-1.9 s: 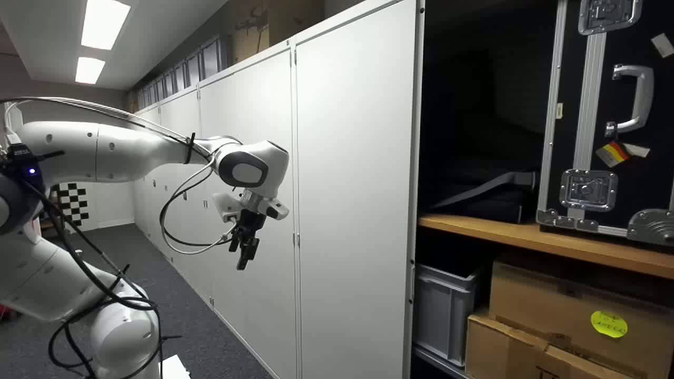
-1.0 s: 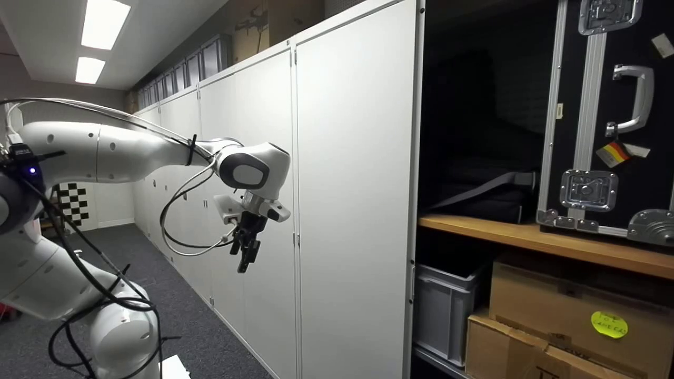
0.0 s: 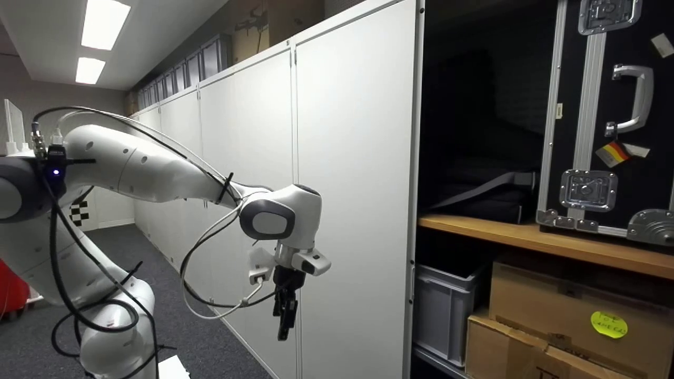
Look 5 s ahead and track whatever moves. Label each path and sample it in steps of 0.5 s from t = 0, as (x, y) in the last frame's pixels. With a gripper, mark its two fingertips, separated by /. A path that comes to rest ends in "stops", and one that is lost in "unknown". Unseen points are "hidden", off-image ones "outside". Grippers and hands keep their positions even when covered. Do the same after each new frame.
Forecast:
gripper: (283, 340)/(278, 317) outside/(306, 367) outside outside outside outside outside outside outside outside outside

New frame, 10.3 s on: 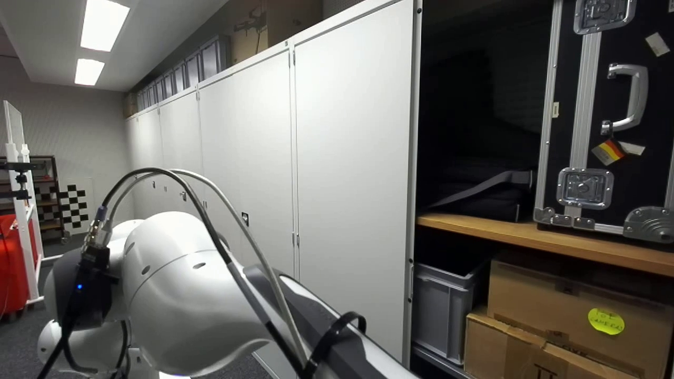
light grey cabinet door: hidden hidden (635, 224) (593, 197) (570, 193) (557, 192) (544, 191) (536, 190) (530, 190) (525, 189) (523, 189)
gripper: outside outside outside outside outside outside outside/(383, 358) outside/(376, 337) (400, 356)/(369, 315) (392, 337)/(364, 301) (386, 324)/(361, 291)

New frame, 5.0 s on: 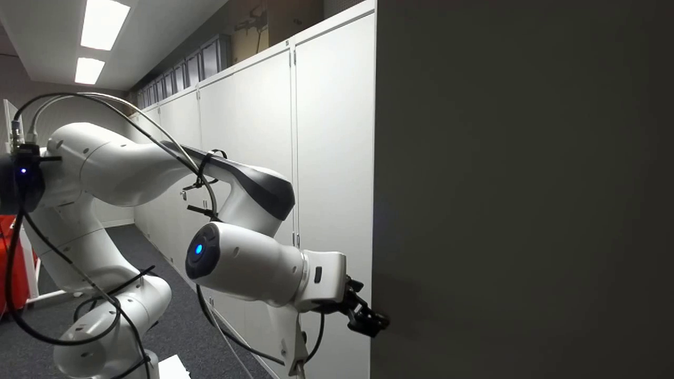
gripper: (386, 324)/(361, 291) (370, 315)/(348, 286) (368, 303)/(346, 277) (369, 294)/(347, 271) (367, 288)/(345, 267) (364, 283)/(341, 264) (360, 279)/(336, 262) (337, 291)/(313, 280) (333, 293)/(315, 281) (353, 327)/(339, 301) (387, 355)/(368, 320)

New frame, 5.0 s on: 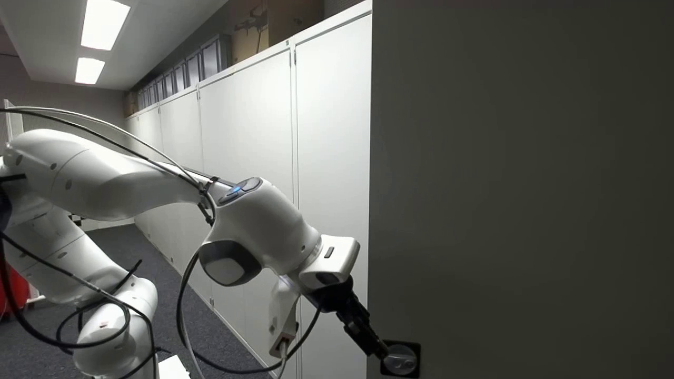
gripper: (387, 355)/(368, 320) (396, 361)/(381, 339) (394, 335)/(393, 335) (392, 323)/(392, 323) (390, 307)/(389, 307) (392, 300)/(391, 300) (391, 292)/(391, 292) (391, 279)/(391, 279) (401, 268)/(401, 268) (416, 263)/(415, 263) (418, 262)/(418, 262)

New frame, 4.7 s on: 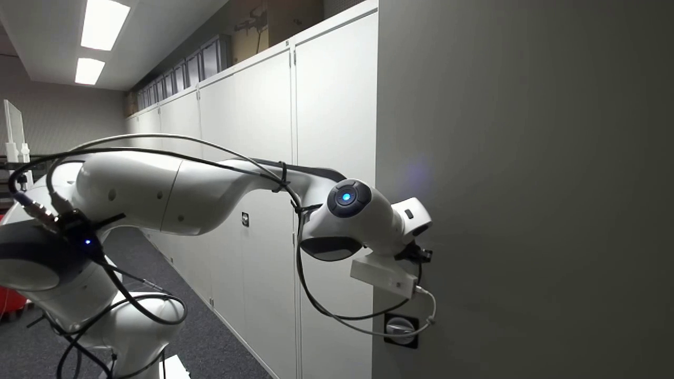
light grey cabinet door: (524, 189) (525, 189) (526, 189) (526, 189) (526, 189) (527, 189) (529, 189) (532, 189) (535, 189) (538, 189) (540, 189)
gripper: (417, 262)/(417, 262) (419, 262)/(418, 262) (419, 262)/(419, 262) (419, 263)/(419, 263) (419, 263)/(419, 263) (418, 264)/(418, 263) (408, 249)/(407, 249) (399, 234)/(398, 234) (411, 233)/(410, 233) (415, 230)/(414, 229) (418, 226)/(418, 226)

